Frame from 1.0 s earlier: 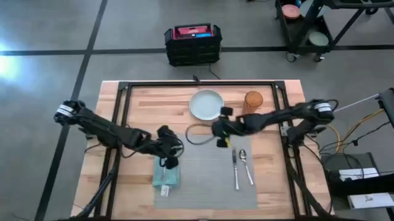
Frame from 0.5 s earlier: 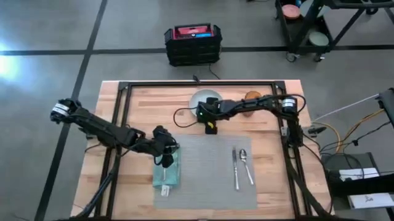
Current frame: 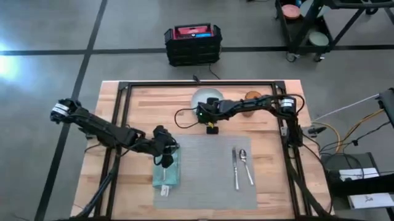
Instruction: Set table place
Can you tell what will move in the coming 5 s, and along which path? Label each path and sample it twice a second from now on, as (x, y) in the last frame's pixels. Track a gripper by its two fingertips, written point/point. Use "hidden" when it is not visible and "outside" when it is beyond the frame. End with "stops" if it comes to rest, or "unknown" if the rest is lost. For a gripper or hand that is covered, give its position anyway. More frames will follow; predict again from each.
pale blue plate: (207, 103) (207, 134) (204, 153) (203, 159) stops
amber drinking glass: (252, 104) (252, 104) (252, 104) (252, 104) hidden hidden hidden hidden (246, 118) (245, 122) (245, 122)
right gripper: (209, 118)/(209, 115) (212, 149)/(211, 146) (211, 168)/(211, 165) (210, 175)/(209, 172) (217, 162)/(219, 157) (231, 137)/(235, 130) (245, 112)/(252, 102) (249, 109)/(256, 99) (244, 123)/(249, 112) (243, 126)/(247, 115) (242, 127)/(247, 112)

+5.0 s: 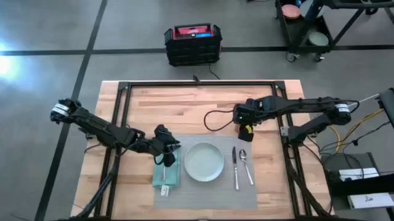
left gripper: (181, 147)/(180, 142) (181, 145)/(180, 141) (178, 141)/(177, 138) (172, 136)/(172, 134) (167, 134)/(167, 132) (166, 132)/(166, 130) (163, 131)/(163, 129) (158, 133)/(158, 131) (156, 137)/(156, 135) stops
right gripper: (242, 127)/(247, 112) (238, 131)/(241, 120) (239, 133)/(239, 127) (244, 133)/(244, 130) (246, 134)/(246, 132) (245, 138)/(245, 136) (246, 138)/(246, 136) (249, 134)/(249, 133) stops

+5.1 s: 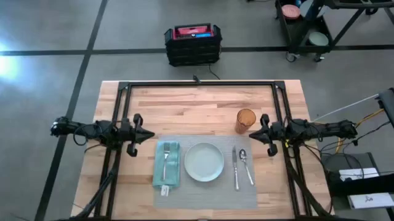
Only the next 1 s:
left gripper: (155, 135)/(155, 133) (155, 130)/(155, 128) (156, 126)/(156, 125)

